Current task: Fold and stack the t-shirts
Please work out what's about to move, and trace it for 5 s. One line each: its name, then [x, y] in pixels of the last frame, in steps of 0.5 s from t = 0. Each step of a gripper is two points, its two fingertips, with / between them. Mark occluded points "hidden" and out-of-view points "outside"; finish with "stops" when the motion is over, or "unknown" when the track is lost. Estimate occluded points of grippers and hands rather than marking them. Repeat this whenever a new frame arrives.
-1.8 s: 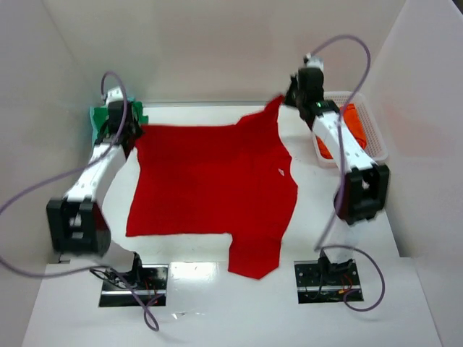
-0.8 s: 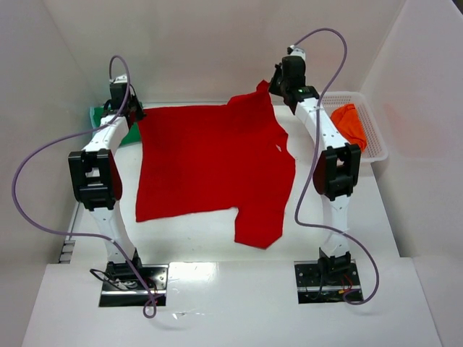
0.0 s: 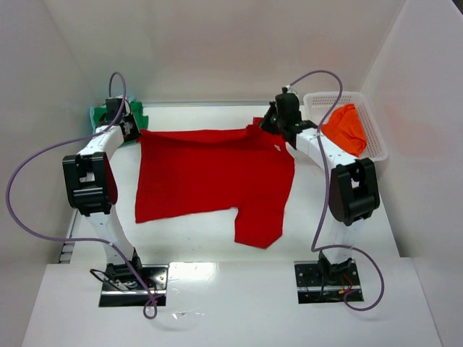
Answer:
robot's left gripper: [136, 136]/[136, 136] [137, 139]/[137, 139] [141, 146]/[141, 146] [143, 157]/[143, 157] [146, 162]/[146, 162] [143, 170]/[148, 169] [128, 154]/[147, 147] [139, 151]/[154, 144] [147, 158]/[157, 153] [154, 157]/[154, 157] [151, 152]/[151, 152]
robot's right gripper: [260, 124]/[260, 124] [279, 143]/[279, 143] [290, 150]/[290, 150] [288, 165]/[288, 165] [287, 170]/[287, 170] [285, 170]/[288, 172] [281, 130]/[294, 138] [273, 132]/[284, 137] [271, 134]/[282, 137] [275, 134]/[275, 135] [278, 134]/[278, 134]

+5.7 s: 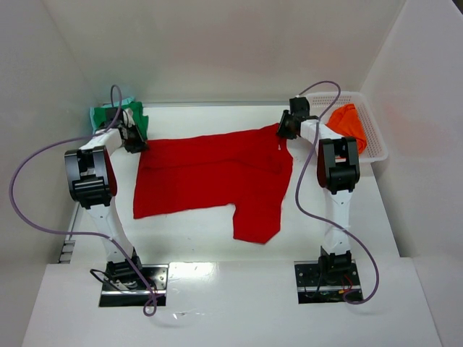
robot's left gripper: [145, 149]/[149, 148] [138, 139]/[150, 134] [159, 141]/[170, 136] [159, 145]/[170, 140] [158, 147]/[169, 142] [159, 151]/[170, 145] [159, 152]/[170, 147] [158, 152]/[166, 149] [156, 149]/[156, 149] stops
robot's right gripper: [277, 134]/[282, 136] [275, 124]/[282, 126] [256, 143]/[265, 145] [260, 149]/[261, 149] [257, 158]/[257, 158] [254, 156]/[254, 156] [246, 174]/[258, 176] [272, 128]/[272, 128] [267, 136]/[267, 136] [268, 131]/[268, 131] [273, 134]/[273, 134]

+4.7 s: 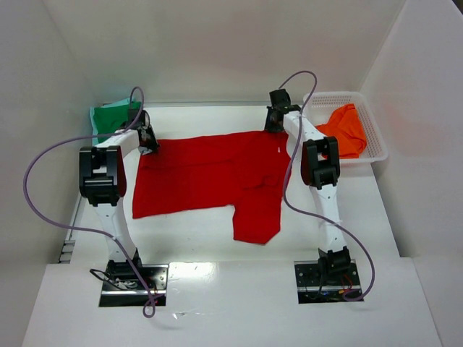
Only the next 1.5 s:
red t-shirt: [219, 178] [226, 179] stops
robot's left gripper: [156, 152]/[156, 152] [156, 150]/[156, 150] [159, 146]/[161, 146] [142, 127]/[161, 122]
robot's right gripper: [269, 132]/[269, 132] [283, 137]/[283, 137] [287, 136]/[287, 136] [282, 108]/[303, 112]

